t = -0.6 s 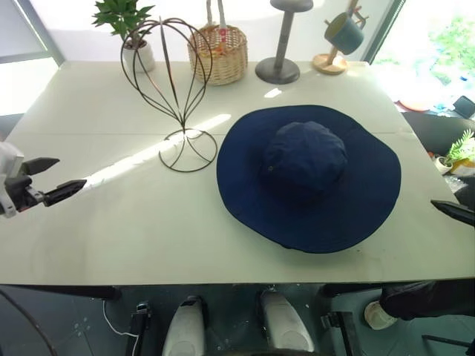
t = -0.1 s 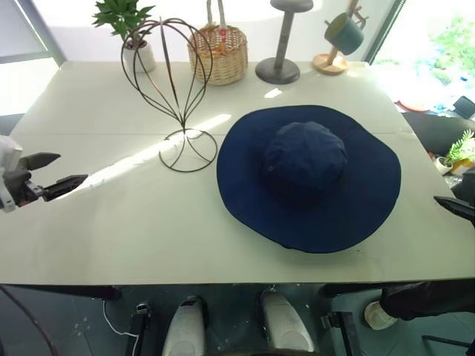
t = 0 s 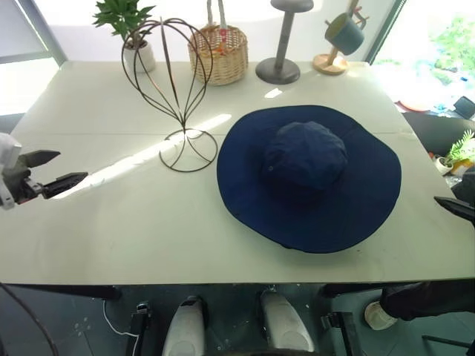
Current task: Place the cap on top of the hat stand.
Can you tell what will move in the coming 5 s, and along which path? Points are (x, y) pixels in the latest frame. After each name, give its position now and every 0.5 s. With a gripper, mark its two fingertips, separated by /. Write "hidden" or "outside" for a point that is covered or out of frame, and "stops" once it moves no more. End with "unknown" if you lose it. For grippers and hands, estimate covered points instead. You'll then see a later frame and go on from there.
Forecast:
navy blue wide-brim hat: (309, 177) (309, 177) (309, 177) (309, 177) (316, 173) (324, 169) (318, 142) (282, 99) (245, 56) (205, 30) (136, 31)
left gripper: (61, 153)/(88, 173) (106, 160)/(122, 186) (152, 168)/(156, 200) (191, 174)/(185, 211) (189, 170)/(186, 206) (186, 166)/(187, 201) (167, 155)/(173, 187) (127, 139)/(142, 167) (88, 123)/(112, 146) (61, 117)/(91, 138) (52, 116)/(81, 137)
right gripper: (433, 197)/(474, 240) (406, 211)/(430, 253) (379, 224)/(384, 265) (345, 236)/(337, 274) (349, 224)/(334, 252) (353, 212)/(331, 230) (341, 165)/(329, 172) (298, 96)/(289, 100) (256, 28)/(249, 29) (220, 20)/(216, 22) (180, 70)/(181, 75)

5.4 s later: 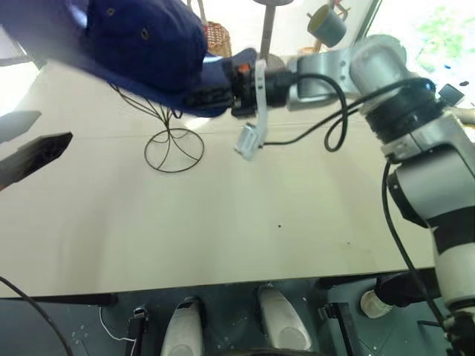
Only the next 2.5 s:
navy blue wide-brim hat: (131, 49) (126, 40) (136, 74) (139, 77) (144, 79) (149, 79)
left gripper: (42, 113)/(73, 134) (42, 111)/(73, 132) (44, 112)/(76, 133) (33, 121)/(66, 143) (19, 131)/(52, 155) (1, 139)/(33, 163)
right gripper: (184, 98)/(186, 103) (180, 70)/(182, 75) (191, 102)/(193, 107) (209, 94)/(213, 111) (229, 84)/(237, 114) (272, 70)/(273, 117)

